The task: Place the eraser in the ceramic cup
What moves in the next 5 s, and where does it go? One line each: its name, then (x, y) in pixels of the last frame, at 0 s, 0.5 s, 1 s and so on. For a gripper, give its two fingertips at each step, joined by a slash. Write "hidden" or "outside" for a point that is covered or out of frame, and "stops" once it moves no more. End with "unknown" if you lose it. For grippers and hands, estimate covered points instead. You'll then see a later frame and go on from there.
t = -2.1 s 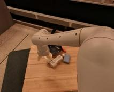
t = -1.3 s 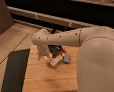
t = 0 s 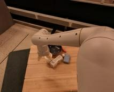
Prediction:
robot's right gripper: (40, 61)/(51, 60) (41, 57)/(52, 56) (45, 45)/(55, 44) (41, 43)/(50, 40) (37, 44)/(46, 41) (36, 43)/(45, 39) (36, 45)/(44, 41) (33, 48)/(40, 44) (33, 50)/(40, 47) (35, 50)/(42, 48) (36, 51)/(44, 48)

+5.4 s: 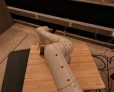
black rectangular eraser: (42, 51) (42, 51) (42, 51) (42, 51) (42, 51) (42, 51) (42, 51) (42, 51) (42, 51) (42, 46) (41, 43)
robot's right gripper: (38, 51)/(45, 49) (38, 50)/(46, 48) (38, 48)/(45, 45) (37, 48)/(43, 45) (37, 50)/(44, 46) (37, 50)/(44, 47) (38, 51)/(44, 48) (40, 50)/(41, 49) (41, 48)/(41, 48) (41, 44)/(42, 44) (39, 40)/(39, 40)

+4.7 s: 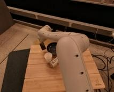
black rectangular eraser: (42, 45) (40, 42) (42, 46) (43, 48) (44, 50) (45, 51) (45, 51) (45, 52) (46, 52) (46, 53) (46, 54)
robot's right gripper: (40, 42)/(41, 42) (38, 40)/(39, 40) (40, 43)/(41, 43) (43, 46)/(43, 45) (43, 47)/(44, 46) (43, 47)/(43, 47) (43, 47)/(44, 47) (43, 48)/(44, 48) (44, 48)/(44, 48) (43, 49)/(44, 49) (44, 50)/(44, 50)

